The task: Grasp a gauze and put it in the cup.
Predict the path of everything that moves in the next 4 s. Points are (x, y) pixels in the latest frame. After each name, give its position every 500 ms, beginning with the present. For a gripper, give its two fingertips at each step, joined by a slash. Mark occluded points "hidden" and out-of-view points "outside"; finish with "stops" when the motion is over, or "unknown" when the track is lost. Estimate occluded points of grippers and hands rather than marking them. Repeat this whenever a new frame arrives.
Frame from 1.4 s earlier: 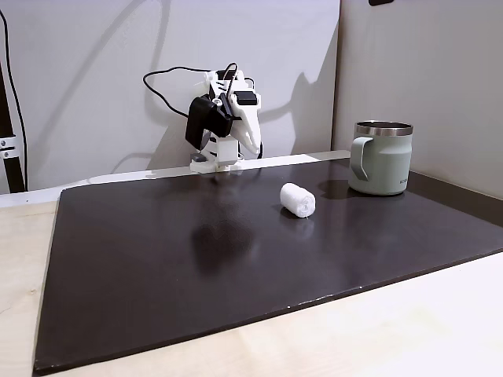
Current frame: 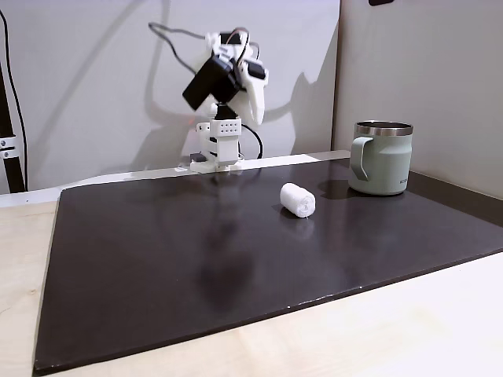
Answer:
white gauze roll: (298, 200) (298, 200) (298, 200) (298, 200) (295, 200) (293, 185) (303, 113) (333, 100) (369, 102)
white robot gripper: (255, 126)/(260, 124) (261, 135)/(292, 129) (273, 156)/(312, 152) (280, 183)/(320, 184) (281, 197)/(311, 197) (283, 192)/(304, 189) (292, 126)/(313, 119) (324, 115)/(343, 106) (361, 119)/(378, 107)

